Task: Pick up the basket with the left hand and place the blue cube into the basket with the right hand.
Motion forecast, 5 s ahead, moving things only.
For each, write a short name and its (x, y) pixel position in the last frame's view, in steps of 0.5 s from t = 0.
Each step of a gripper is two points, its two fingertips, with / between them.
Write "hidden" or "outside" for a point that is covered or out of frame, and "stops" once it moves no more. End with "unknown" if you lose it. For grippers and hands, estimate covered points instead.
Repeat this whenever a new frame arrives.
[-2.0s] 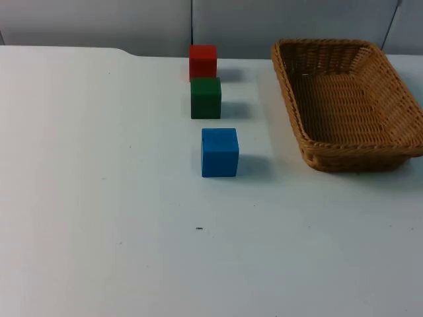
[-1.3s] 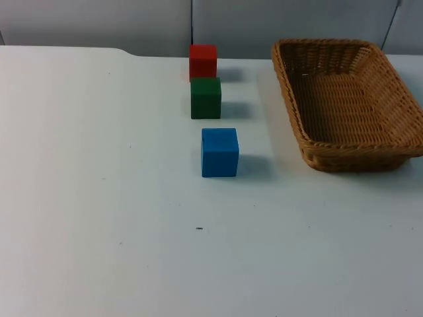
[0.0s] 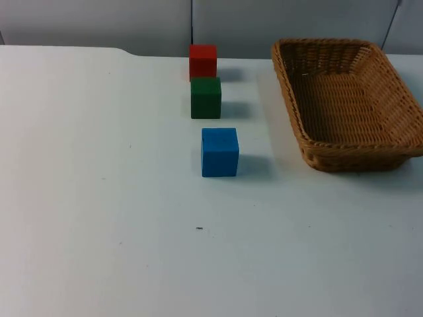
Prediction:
brown wicker basket: (349, 104) (349, 104) (349, 104) (349, 104) (349, 104) (366, 110) (377, 96) (375, 50) (312, 18) (147, 63) (75, 83)
left gripper: outside (201, 44)/(274, 11) (270, 104)/(347, 94) (284, 130)/(360, 127) (275, 146)/(349, 141) (291, 147)/(329, 143) (300, 117)/(313, 114) (290, 44)/(305, 42) (220, 16)/(235, 13) (45, 90)/(60, 84) outside

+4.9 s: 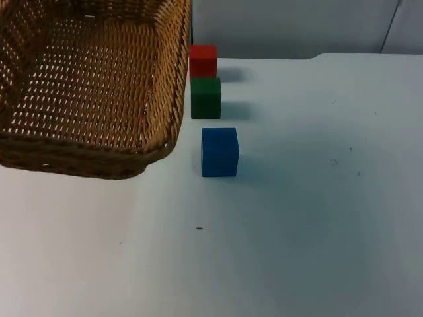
brown wicker basket: (81, 79) (54, 100) (46, 103) (44, 101) (42, 100) (40, 99) stops
right gripper: outside outside outside (327, 1)/(398, 22) (275, 43)/(347, 59) (189, 114)/(262, 120) (187, 142)/(256, 142) (193, 155)/(253, 153) (206, 158)/(243, 157) outside outside

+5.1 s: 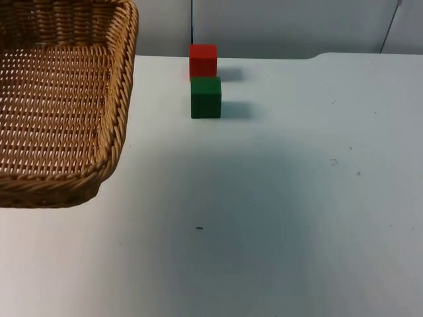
brown wicker basket: (37, 100) (44, 103) (47, 105) (47, 106) (48, 108) (47, 108) (47, 108) (42, 108) (38, 114) (48, 140) (50, 147)
blue cube: hidden hidden (44, 35) (53, 88) (55, 93) (51, 93) (47, 94) (41, 95) (38, 102) (50, 127) (52, 135)
right gripper: outside outside (22, 42)/(64, 33) (33, 102)/(74, 86) (36, 108)/(77, 91) outside outside (42, 29)/(47, 28) (135, 93)/(132, 82) (217, 96)/(211, 80) (306, 81)/(303, 55)

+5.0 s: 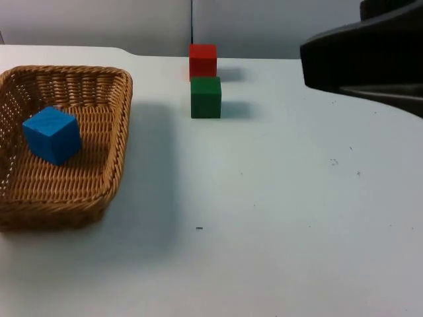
right gripper: (306, 81)/(303, 55) (319, 79)/(315, 52) (319, 83)/(315, 55) (317, 68)/(315, 40) (317, 46)/(315, 17) (318, 54)/(316, 25) (321, 80)/(317, 52) outside outside outside outside

